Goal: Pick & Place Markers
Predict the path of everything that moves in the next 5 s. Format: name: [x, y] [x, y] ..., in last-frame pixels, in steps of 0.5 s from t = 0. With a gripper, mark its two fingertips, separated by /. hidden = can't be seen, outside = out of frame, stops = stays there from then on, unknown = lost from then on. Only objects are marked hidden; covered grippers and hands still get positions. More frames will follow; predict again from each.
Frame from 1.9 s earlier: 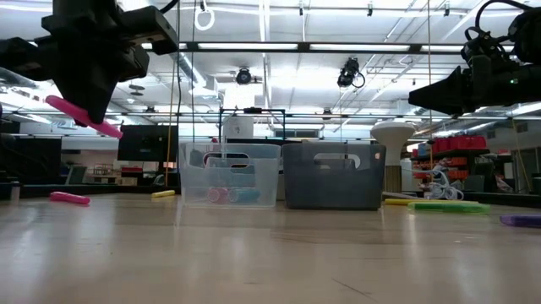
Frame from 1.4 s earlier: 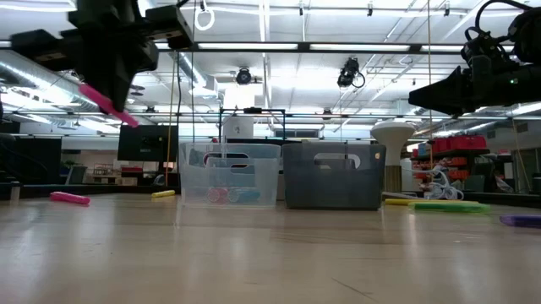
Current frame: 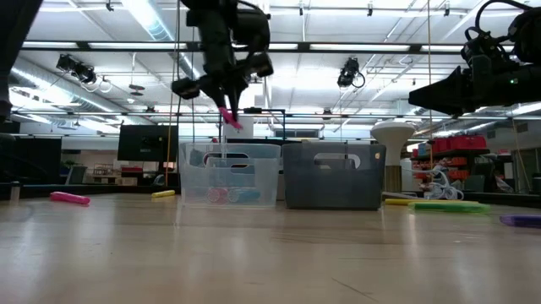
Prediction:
pink marker: [231, 119] [261, 134] hidden hidden hidden hidden hidden hidden hidden hidden hidden
robot's left gripper: [229, 121]/[233, 120] [262, 135]/[265, 135] [272, 147]/[275, 146] [271, 171]/[275, 170] [269, 174]/[277, 173] [269, 172]/[280, 171] [267, 155]/[277, 153] [255, 148]/[265, 145] [261, 135]/[274, 127] [258, 123]/[274, 114] [195, 110]/[219, 103]

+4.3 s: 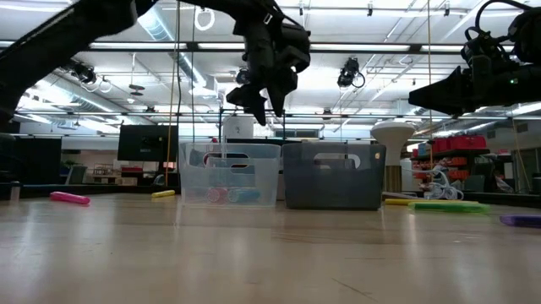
robot's left gripper: [262, 124]/[277, 115] [223, 113]/[244, 105] [155, 105]/[185, 101] [108, 86]/[146, 80] outside/[31, 26] outside outside outside outside outside outside

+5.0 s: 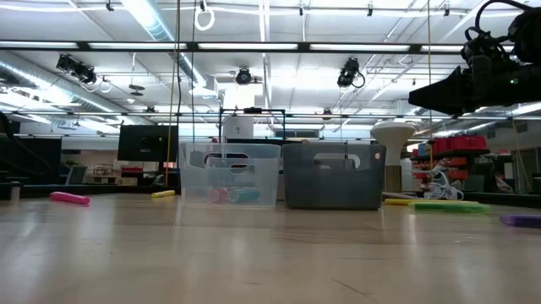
teal marker: hidden hidden [3, 44] [43, 10] [117, 40] [203, 86] [228, 108] [254, 131] hidden hidden hidden
robot's left gripper: outside outside outside outside [113, 44]/[121, 42] [200, 91]/[205, 90] [217, 116]/[222, 115] [252, 130]/[255, 129] [268, 148]/[271, 148] [263, 162]/[266, 161] [266, 168]/[270, 168]

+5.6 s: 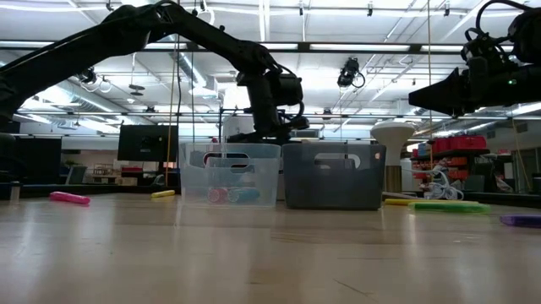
robot's left gripper: [270, 168]/[282, 166] [279, 144]/[291, 140] [264, 120]/[280, 116] [263, 113]/[280, 109] [265, 105]/[281, 99] [273, 86]/[276, 72] [321, 73]/[327, 59] [335, 39]/[335, 20] outside outside outside
robot's right gripper: [408, 98]/[409, 103] [408, 98]/[409, 103] [408, 98]/[409, 103] [408, 98]/[409, 103] [408, 98]/[409, 103] [408, 98]/[409, 103] [408, 95]/[409, 104] [408, 84]/[408, 96] [411, 73]/[408, 91] [410, 29]/[403, 50] outside

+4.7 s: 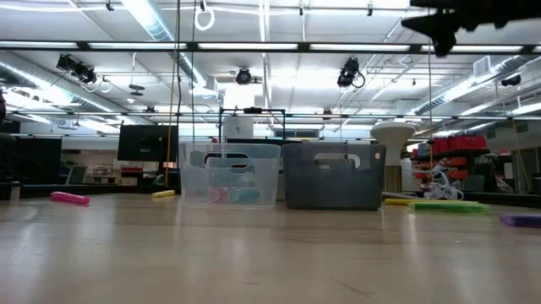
robot's right gripper: [409, 2]/[400, 21] outside outside outside/[534, 10] outside outside outside outside outside outside outside

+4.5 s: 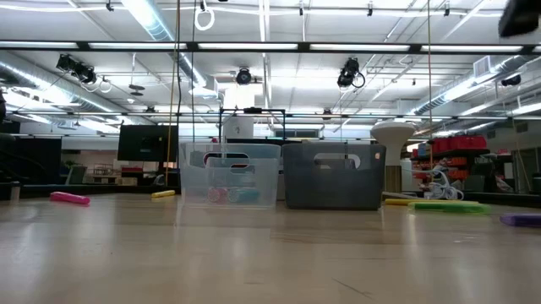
grey marker: hidden hidden hidden hidden hidden hidden hidden hidden [221, 63] [222, 89] [224, 122]
robot's left gripper: outside outside outside outside outside outside outside outside [239, 53]/[243, 46] [215, 108]/[222, 104] [222, 128]/[230, 126]

